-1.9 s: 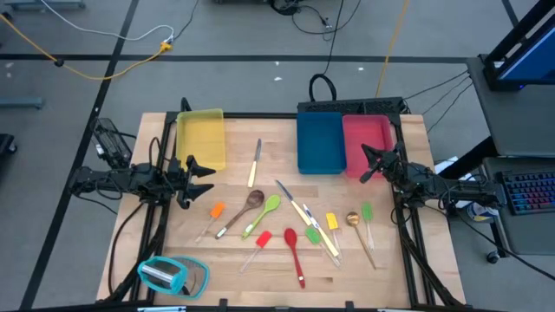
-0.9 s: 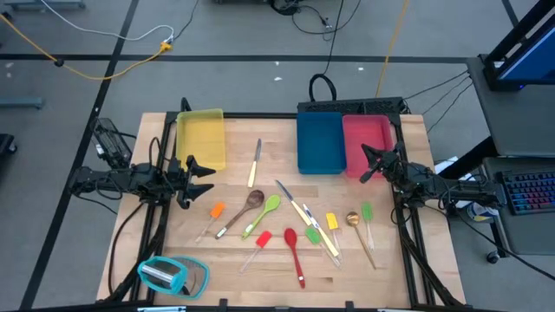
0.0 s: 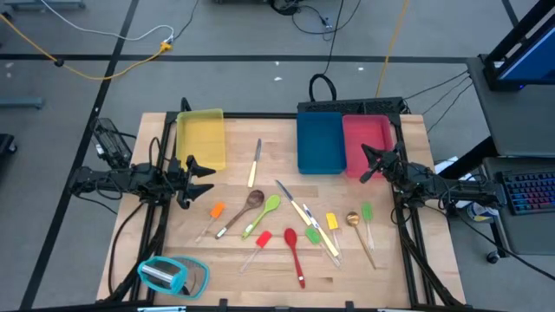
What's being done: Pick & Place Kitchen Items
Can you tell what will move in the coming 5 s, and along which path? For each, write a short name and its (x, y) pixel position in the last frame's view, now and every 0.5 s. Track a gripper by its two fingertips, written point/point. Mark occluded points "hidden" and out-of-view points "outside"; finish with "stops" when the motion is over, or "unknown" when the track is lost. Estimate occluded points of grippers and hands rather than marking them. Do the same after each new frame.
robot's left gripper: (216, 172)/(214, 185) (216, 172)/(214, 185) (216, 172)/(214, 185) (216, 172)/(214, 185) (215, 168)/(214, 183) (211, 161)/(212, 176) (208, 152)/(214, 165) (207, 150)/(213, 163) (210, 150)/(215, 164) (238, 152)/(244, 167) (252, 149)/(259, 157)
robot's right gripper: (361, 148)/(361, 148) (361, 148)/(361, 148) (361, 148)/(361, 148) (361, 148)/(361, 148) (361, 148)/(361, 148) (362, 145)/(362, 145) (359, 149)/(359, 149) (360, 148)/(360, 148) (350, 163)/(352, 157) (331, 168)/(332, 162) (328, 170)/(329, 164)

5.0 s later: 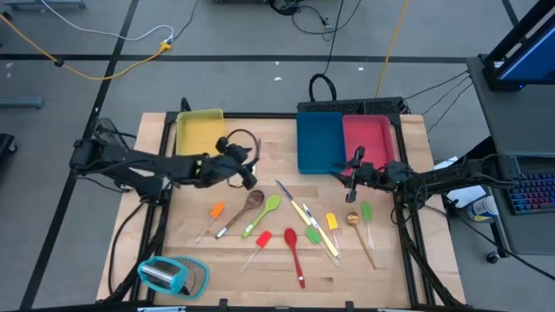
knife with cream handle: (255, 163) (255, 163) (255, 163) (254, 160) (244, 148) (235, 135) (221, 129) (202, 132) (199, 137) (196, 139) (194, 141)
robot's left gripper: (252, 149)/(259, 157) (253, 158)/(261, 164) (248, 167)/(256, 171) (248, 169)/(255, 173) (253, 169)/(255, 170) (248, 149)/(250, 150) (211, 135)/(214, 136) (198, 138)/(201, 138) (197, 145)/(200, 145) (191, 146)/(194, 146) (190, 145)/(194, 145)

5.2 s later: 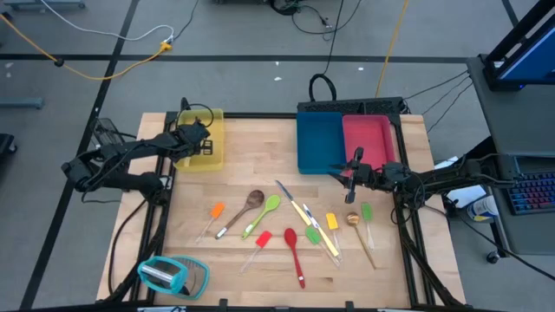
robot's left gripper: (190, 145)/(194, 145) (190, 145)/(195, 145) (202, 139)/(207, 140) (223, 128)/(226, 129) (234, 135)/(237, 137) (231, 131)/(235, 134) (231, 130)/(234, 133) (233, 133)/(236, 136) (236, 137)/(239, 139) stops
robot's right gripper: (327, 171)/(328, 166) (327, 172)/(328, 166) (328, 178)/(328, 173) (319, 193)/(319, 187) (293, 199)/(294, 194) (297, 206)/(299, 202) (295, 208)/(296, 201) (293, 199)/(296, 192) (297, 210)/(300, 202) stops

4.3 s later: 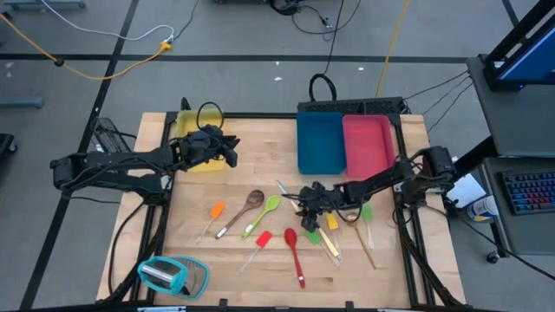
knife with cream handle: (294, 203) (294, 200) (295, 197) (296, 195) (298, 192) (299, 191) (295, 196) (295, 197) (293, 197) (296, 191) (296, 191)
robot's left gripper: (236, 136)/(240, 139) (236, 136)/(240, 139) (236, 137)/(239, 140) (236, 137)/(239, 140) (236, 138)/(239, 140) (239, 140)/(242, 143) (244, 147)/(246, 150) stops
robot's right gripper: (295, 213)/(298, 206) (296, 209)/(298, 202) (300, 207)/(302, 200) (306, 203)/(307, 195) (309, 196)/(310, 192) (307, 192)/(307, 190) (296, 176)/(296, 176) (301, 199)/(301, 194) (297, 212)/(299, 202) (301, 203)/(303, 194) (309, 201)/(311, 191)

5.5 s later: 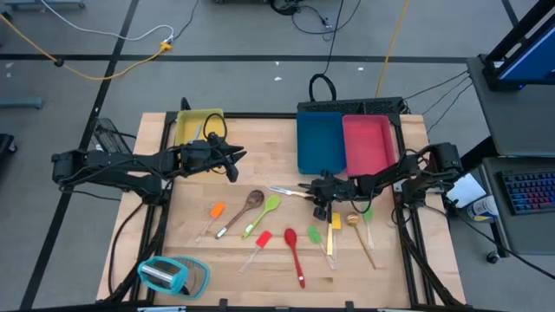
knife with cream handle: (294, 193) (294, 183) (293, 174) (291, 170) (288, 167) (286, 164) (275, 160) (272, 159) (272, 159) (250, 152) (224, 143)
robot's left gripper: (244, 148)/(246, 152) (244, 148)/(246, 151) (244, 148)/(246, 151) (248, 151)/(250, 155) (270, 163)/(271, 168) (281, 158)/(282, 171) (283, 156)/(284, 171) (283, 156)/(284, 166) (283, 160)/(283, 163) (281, 154)/(282, 156) (251, 135)/(253, 137)
robot's right gripper: (310, 198)/(311, 195) (307, 192)/(308, 189) (307, 180)/(308, 176) (306, 162)/(307, 159) (302, 166)/(303, 162) (298, 169)/(299, 165) (285, 166)/(286, 162) (284, 166)/(284, 161) (284, 166)/(284, 161) (283, 165)/(286, 155) (284, 173)/(287, 162)

